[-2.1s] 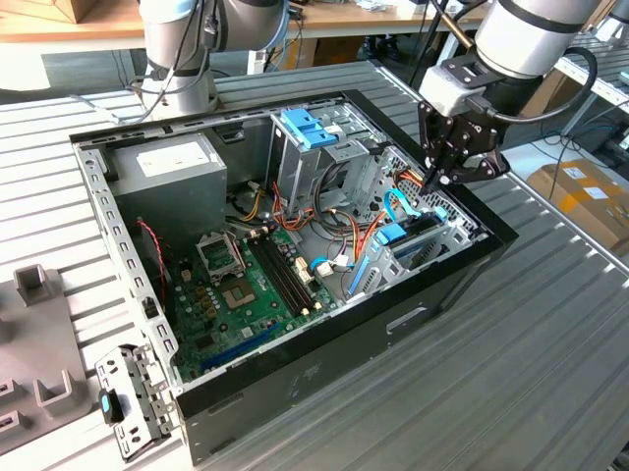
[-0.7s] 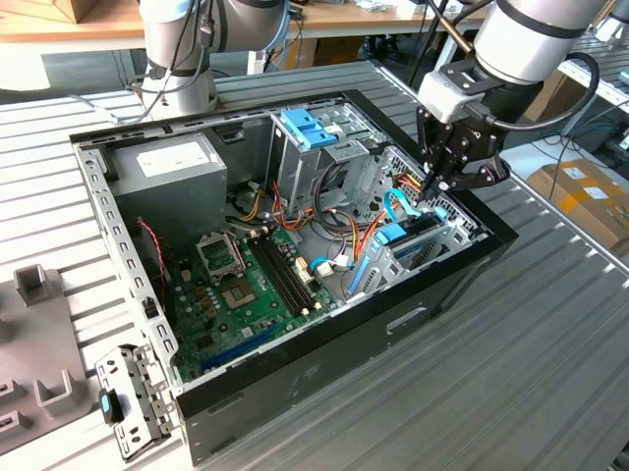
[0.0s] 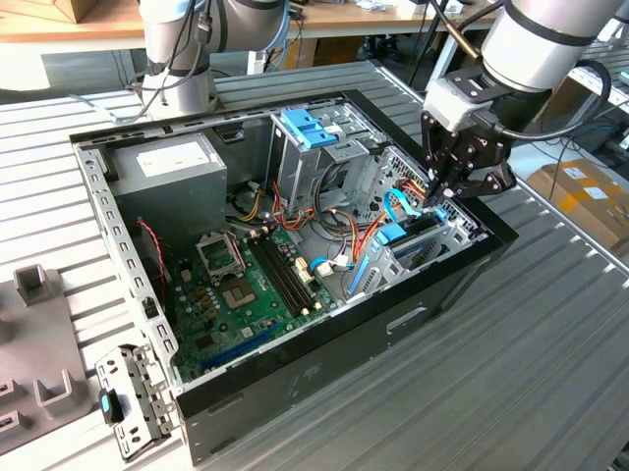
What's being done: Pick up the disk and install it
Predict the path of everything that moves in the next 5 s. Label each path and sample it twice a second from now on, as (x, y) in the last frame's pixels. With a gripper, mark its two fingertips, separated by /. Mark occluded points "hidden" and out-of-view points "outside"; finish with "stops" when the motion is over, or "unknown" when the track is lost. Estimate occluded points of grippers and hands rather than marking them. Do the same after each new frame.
gripper: (433, 195)/(436, 199) (434, 199)/(437, 203) (433, 200)/(437, 204) (432, 199)/(436, 203) (432, 200)/(435, 204) (430, 203)/(433, 207) stops

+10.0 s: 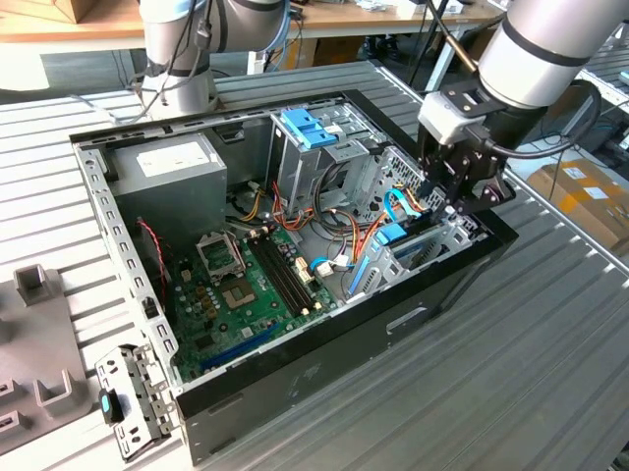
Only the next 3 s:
gripper: (423, 196)/(438, 216) (427, 189)/(443, 209) (431, 184)/(447, 203) (431, 183)/(447, 203) (428, 185)/(443, 204) (425, 186)/(441, 205) (419, 188)/(435, 208)

